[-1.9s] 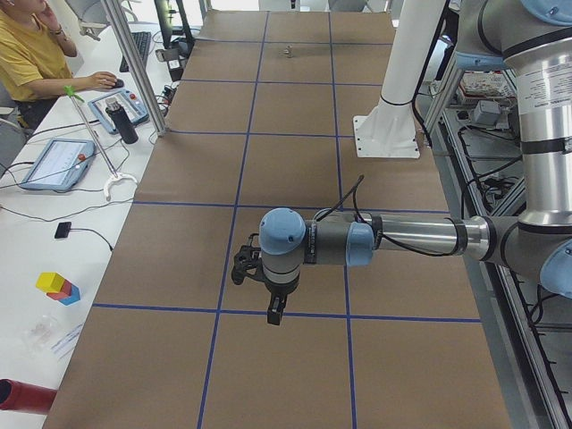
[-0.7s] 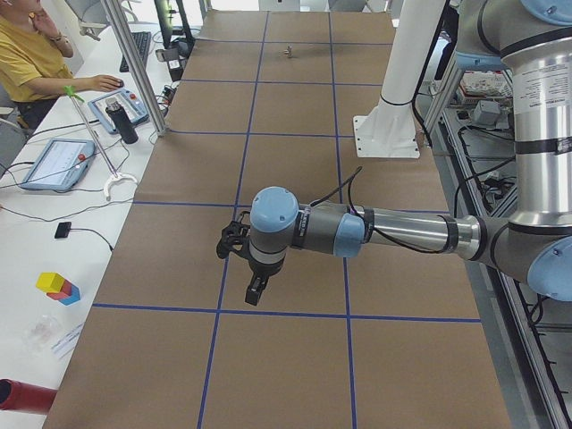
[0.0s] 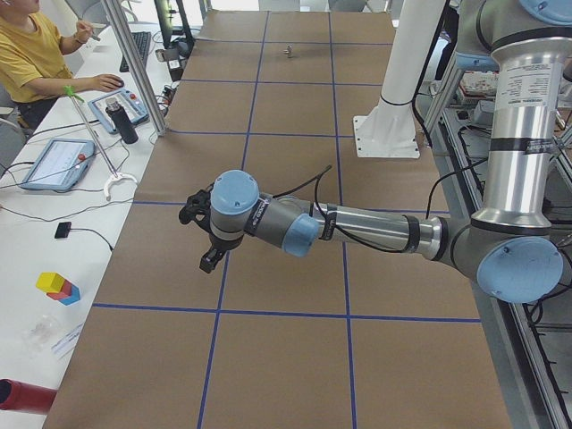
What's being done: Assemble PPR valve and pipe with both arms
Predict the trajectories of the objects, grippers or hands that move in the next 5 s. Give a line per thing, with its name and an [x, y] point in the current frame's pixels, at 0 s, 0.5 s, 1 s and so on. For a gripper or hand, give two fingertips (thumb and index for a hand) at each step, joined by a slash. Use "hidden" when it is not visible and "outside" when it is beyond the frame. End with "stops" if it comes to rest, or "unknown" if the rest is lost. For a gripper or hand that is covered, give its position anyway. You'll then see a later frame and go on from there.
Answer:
white PPR valve: hidden hidden [277, 229] [277, 229] [277, 229] [277, 229] [277, 229] [277, 226] [269, 200] [266, 176] [269, 155]
hand on the left: [90, 32]/[93, 30] [105, 36]/[111, 34] [120, 39]/[128, 37] stops
robot's left gripper: [212, 267]/[233, 241] [226, 237]/[243, 213] [246, 233]/[259, 212] [260, 229]/[271, 208] [268, 233]/[278, 214] [270, 235]/[279, 218] [270, 234]/[278, 219] [272, 230]/[277, 221] [268, 211]/[272, 202] [261, 172]/[264, 164] [269, 142]/[271, 135]

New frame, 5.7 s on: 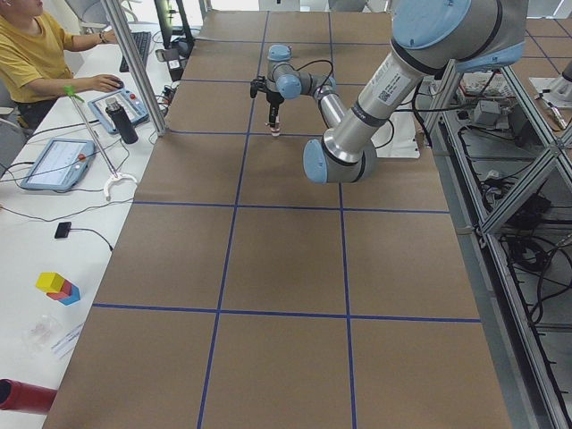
hand on the right: [114, 79]/[123, 84] [114, 79]/[123, 84] [114, 79]/[123, 84] [114, 79]/[123, 84] [114, 79]/[123, 84] [114, 79]/[123, 84] [114, 79]/[123, 84] [114, 79]/[123, 84] [114, 79]/[122, 83] [115, 73]/[123, 76] [116, 66]/[124, 68]
robot's left gripper: [272, 128]/[274, 121] [275, 127]/[277, 120] [276, 127]/[278, 121] [277, 125]/[280, 115] [276, 123]/[282, 111] [268, 149]/[281, 137] [232, 212]/[254, 196] [219, 288]/[240, 259] [226, 296]/[245, 266] stops
robot's right gripper: [282, 10]/[280, 2] [282, 10]/[280, 2] [282, 10]/[280, 2] [282, 10]/[280, 2] [282, 9]/[280, 2] [284, 9]/[281, 1] [286, 15]/[285, 7] [291, 28]/[290, 21] [293, 42]/[291, 34] [295, 52]/[292, 44] [290, 58]/[287, 50]

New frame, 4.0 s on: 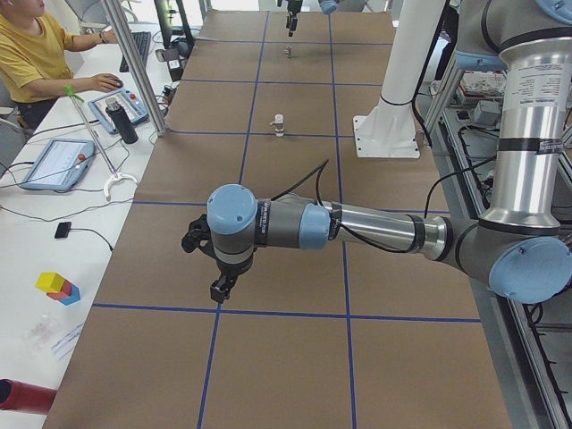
small metal pipe fitting: [288, 51] [288, 51] [288, 51] [288, 51] [287, 51] [286, 52] [284, 52] [275, 52] [265, 52] [265, 66] [266, 81]
hand on the left: [120, 40]/[128, 37] [120, 40]/[128, 37] [120, 40]/[128, 37] [120, 40]/[128, 37] [120, 40]/[128, 37] [120, 40]/[128, 37] [117, 40]/[126, 37] [104, 36]/[113, 38] [90, 33]/[100, 39] [55, 20]/[56, 19] [34, 14]/[27, 7]
hand on the right: [114, 79]/[122, 83] [115, 72]/[123, 75] [116, 66]/[124, 68] [116, 61]/[124, 62] [115, 61]/[123, 62] [115, 61]/[122, 63] [114, 62]/[122, 65] [114, 70]/[122, 74] [114, 78]/[123, 83] stops
robot's left gripper: [226, 296]/[245, 266] [226, 296]/[245, 266] [225, 295]/[245, 265] [224, 294]/[244, 265] [224, 294]/[244, 265] [224, 294]/[244, 265] [224, 295]/[244, 265] [233, 309]/[246, 276] [239, 326]/[251, 292] [238, 324]/[250, 290] [244, 324]/[254, 290]
robot's right gripper: [293, 43]/[291, 35] [295, 53]/[292, 45] [290, 58]/[287, 50] [290, 58]/[288, 52] [292, 58]/[289, 52] [291, 58]/[290, 56] [288, 59]/[287, 56] [274, 62]/[273, 60] [266, 57]/[266, 54] [266, 68]/[267, 65] [266, 82]/[268, 80]

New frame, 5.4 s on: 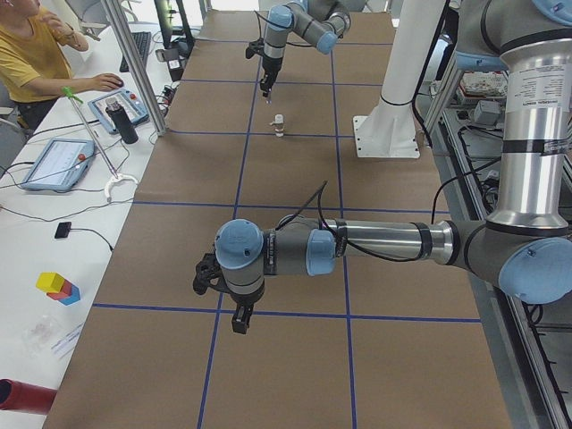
small metal pipe fitting: [267, 97] [271, 103] [274, 109] [277, 113] stops
hand on the left: [48, 22]/[40, 18] [66, 40]/[63, 38] [83, 58]/[86, 59] [92, 67]/[97, 69] [91, 67]/[96, 68] [90, 67]/[96, 68] [95, 68]/[100, 68] [107, 56]/[113, 55] [119, 44]/[126, 43] [125, 42]/[134, 41] [132, 40]/[142, 39]
robot's right gripper: [267, 98]/[269, 95] [272, 112]/[274, 109] [275, 114]/[278, 110] [275, 114]/[278, 110] [276, 114]/[279, 111] [278, 116]/[280, 112] [278, 117]/[281, 113] [279, 118]/[282, 113] [275, 119]/[283, 106] [260, 95]/[268, 84] [249, 57]/[253, 47]

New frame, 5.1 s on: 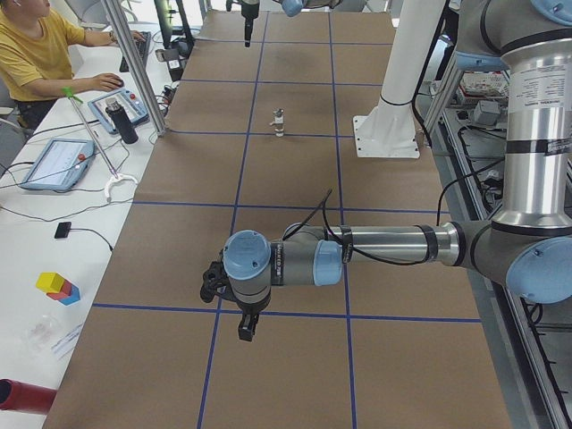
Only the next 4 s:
robot's left gripper: [251, 332]/[261, 297] [252, 332]/[262, 298] [249, 329]/[260, 295] [248, 328]/[257, 294] [247, 323]/[256, 290] stops
robot's right gripper: [250, 51]/[252, 41] [260, 27]/[258, 18] [271, 16]/[269, 8] [280, 12]/[279, 4] [286, 12]/[285, 5] stops

